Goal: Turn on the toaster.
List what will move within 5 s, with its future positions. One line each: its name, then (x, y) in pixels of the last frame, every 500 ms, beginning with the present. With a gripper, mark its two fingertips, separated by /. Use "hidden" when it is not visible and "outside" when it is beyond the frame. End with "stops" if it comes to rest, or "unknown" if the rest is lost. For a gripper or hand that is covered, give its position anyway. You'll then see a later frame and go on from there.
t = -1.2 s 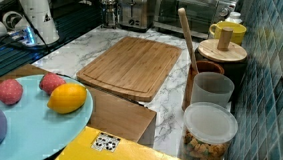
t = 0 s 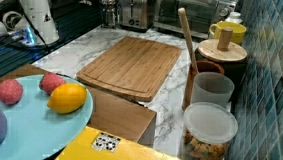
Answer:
black toaster lever: (131, 4) (131, 4) (131, 4) (131, 4) (131, 4) (131, 4) (131, 5) (131, 5) (131, 7) (131, 8) (131, 11)
robot gripper: outside outside outside outside outside outside outside (130, 3)/(132, 4) (130, 5)/(133, 5) (130, 6)/(134, 6) (130, 9)/(133, 9)

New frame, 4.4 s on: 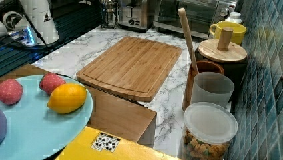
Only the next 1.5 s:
black toaster lever: (131, 8) (131, 10) (131, 13) (130, 16)
robot gripper: (130, 5)/(134, 6) (130, 8)/(133, 9) (130, 11)/(133, 12) (130, 14)/(133, 15)

